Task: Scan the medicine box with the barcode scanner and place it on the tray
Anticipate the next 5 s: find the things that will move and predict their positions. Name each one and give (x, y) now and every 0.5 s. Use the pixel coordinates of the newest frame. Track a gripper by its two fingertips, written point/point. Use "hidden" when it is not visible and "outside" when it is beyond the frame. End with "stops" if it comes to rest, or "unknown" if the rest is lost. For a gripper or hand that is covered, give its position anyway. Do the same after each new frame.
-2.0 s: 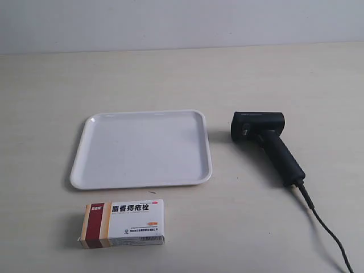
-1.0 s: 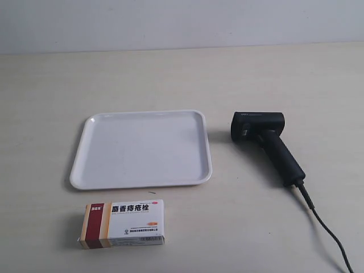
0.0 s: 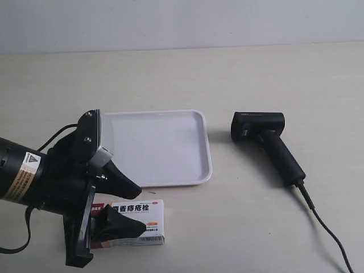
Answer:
white and red medicine box: (123, 224) (123, 224) (122, 226) (127, 154) (129, 125) (129, 129) (126, 138) (123, 142) stops
black barcode scanner: (269, 144) (269, 144) (269, 144) (269, 144) (269, 144) (276, 133) (278, 127) (267, 141) stops
robot's left gripper: (140, 194)/(145, 231) (133, 194)/(133, 253) (131, 209)/(129, 245) (132, 111)/(137, 141) (134, 111)/(138, 137) (133, 120)/(137, 145) (132, 127)/(137, 151) (123, 126)/(139, 158) (121, 74)/(142, 103) (90, 98)/(92, 100) (18, 145)/(21, 146)
robot's right gripper: outside outside outside (323, 111)/(343, 111) (244, 143)/(284, 130) (259, 134)/(285, 119) (256, 132)/(282, 117) (248, 141)/(274, 130) (261, 98)/(301, 85) outside outside

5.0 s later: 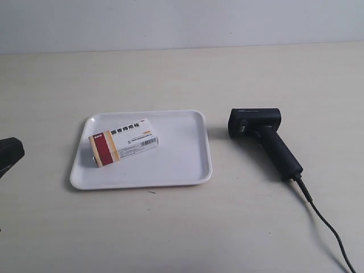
robot's left gripper: (18, 145)/(21, 146) outside outside outside stops

